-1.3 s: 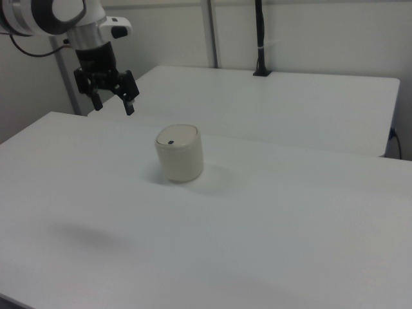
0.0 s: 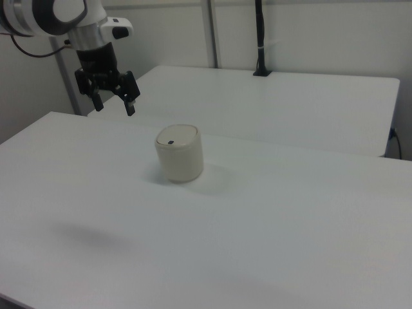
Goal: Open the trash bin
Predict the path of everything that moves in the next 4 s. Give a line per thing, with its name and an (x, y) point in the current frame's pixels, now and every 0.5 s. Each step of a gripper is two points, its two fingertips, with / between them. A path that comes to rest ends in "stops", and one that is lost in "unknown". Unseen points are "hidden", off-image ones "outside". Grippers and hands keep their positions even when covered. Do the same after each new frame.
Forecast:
cream trash bin lid: (177, 135) (177, 135) (177, 135) (177, 135) (177, 135) (177, 133) (178, 123) (179, 113) (179, 113)
gripper: (131, 114)/(103, 110) (142, 115)/(110, 114) (164, 109)/(151, 106) (173, 115)/(173, 115) (179, 136)/(178, 136) (175, 140)/(174, 140) (175, 120)/(174, 119) (151, 110)/(136, 101) (142, 117)/(118, 109)

